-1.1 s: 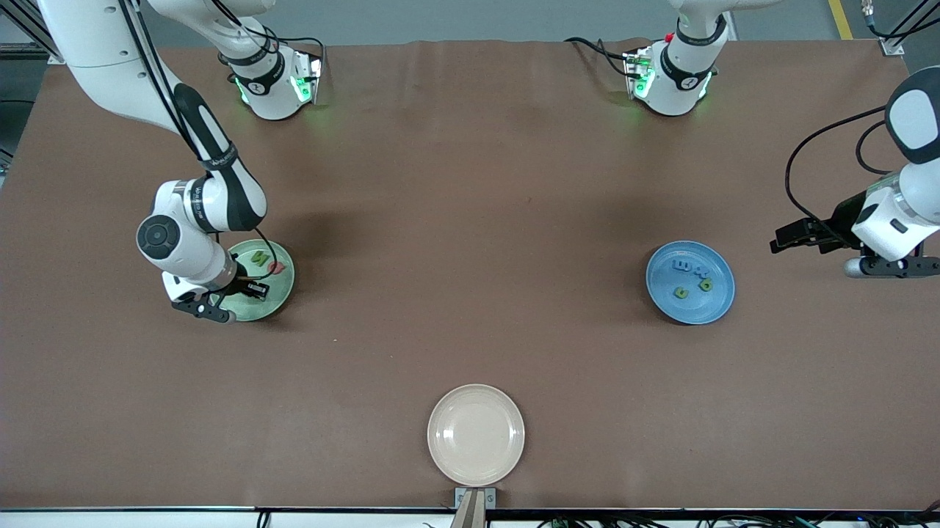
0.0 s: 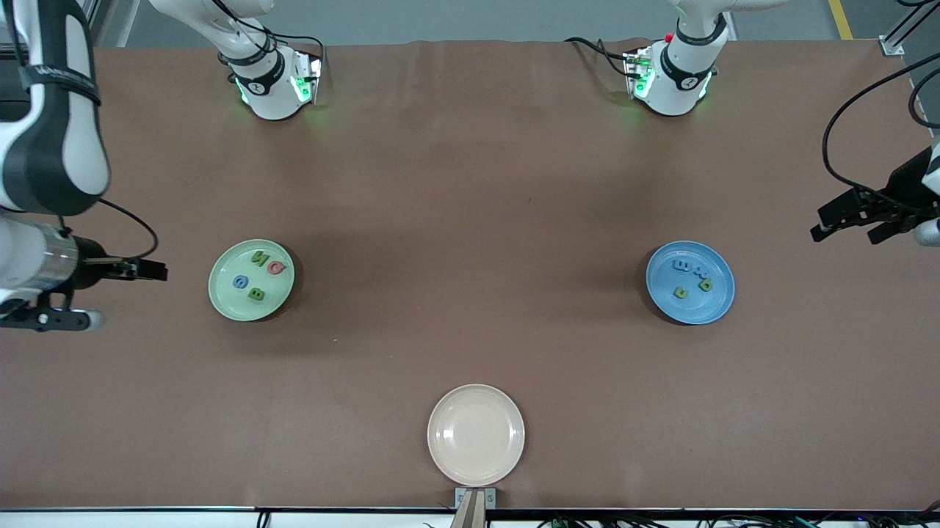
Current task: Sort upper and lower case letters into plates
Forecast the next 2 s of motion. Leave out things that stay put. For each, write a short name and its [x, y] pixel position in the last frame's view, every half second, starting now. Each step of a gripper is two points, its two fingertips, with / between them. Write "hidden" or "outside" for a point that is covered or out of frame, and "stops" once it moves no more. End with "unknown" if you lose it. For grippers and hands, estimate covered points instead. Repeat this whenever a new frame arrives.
robot's left gripper: [812, 241]/[865, 242] [835, 233]/[898, 233] [845, 209]/[910, 208] [837, 205]/[902, 205] [837, 205]/[902, 205]
robot's right gripper: [113, 273]/[164, 275] [81, 272]/[135, 275] [84, 265]/[137, 268] [85, 256]/[139, 258] [84, 228]/[139, 230]

